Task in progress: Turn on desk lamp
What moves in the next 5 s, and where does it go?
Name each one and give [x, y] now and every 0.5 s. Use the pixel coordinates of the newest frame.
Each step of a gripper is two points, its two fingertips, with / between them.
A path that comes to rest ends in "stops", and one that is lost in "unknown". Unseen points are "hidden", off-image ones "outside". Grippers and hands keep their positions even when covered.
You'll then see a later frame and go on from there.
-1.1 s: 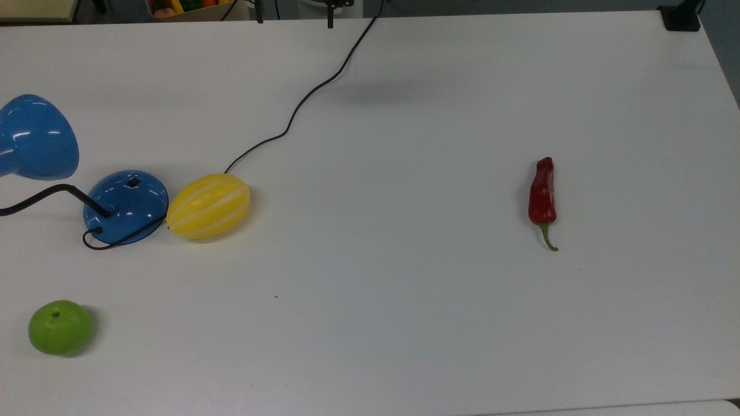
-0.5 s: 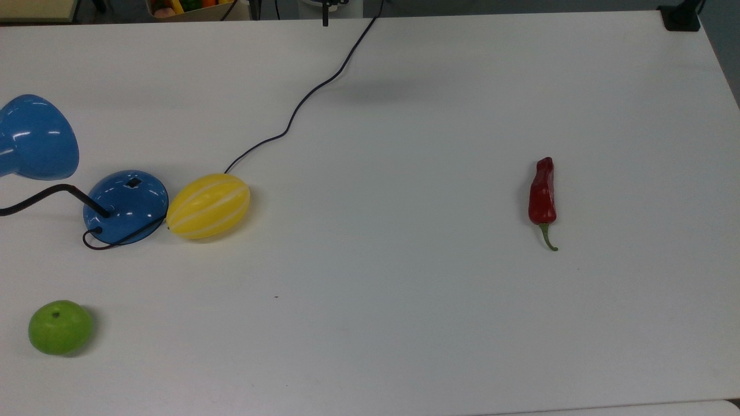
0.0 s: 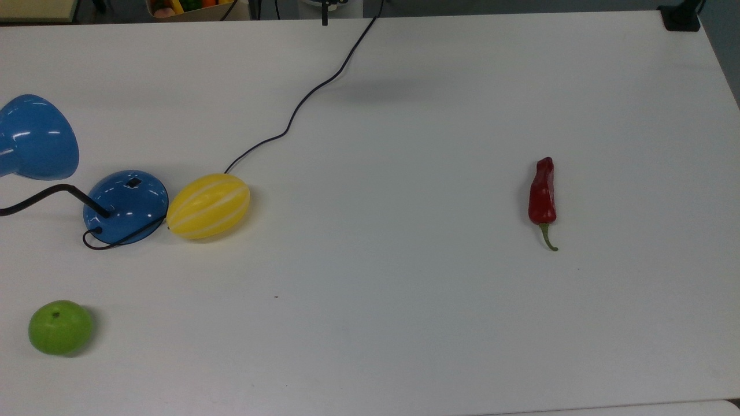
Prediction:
gripper: [259, 13]/[323, 18] [259, 13]/[323, 17] [274, 20]/[308, 22] [290, 22]/[291, 22] [241, 32]/[241, 32] [202, 72]/[203, 72] [176, 117]/[177, 117] [150, 149]/[150, 149] [136, 175]/[136, 175] [132, 183]/[133, 183] [131, 183]/[131, 183]

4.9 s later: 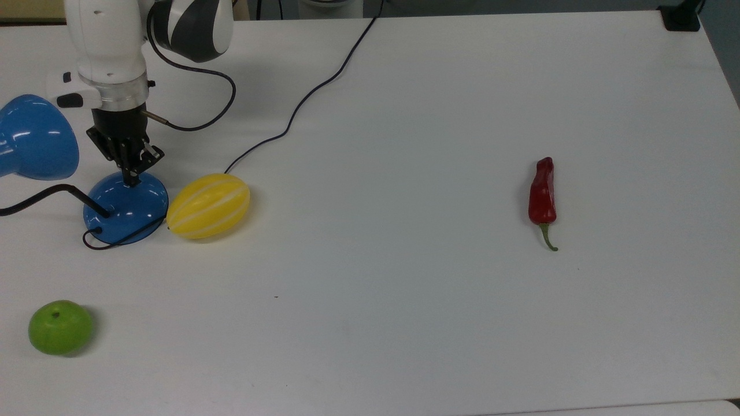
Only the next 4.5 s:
gripper: [132, 183]/[132, 183] [126, 187]/[126, 187] [125, 188]/[125, 188] [124, 188]/[124, 188] [162, 156]/[163, 156] [256, 97]/[256, 97] [309, 18]/[310, 18] [281, 4]/[311, 6] outside [253, 10]/[318, 14]

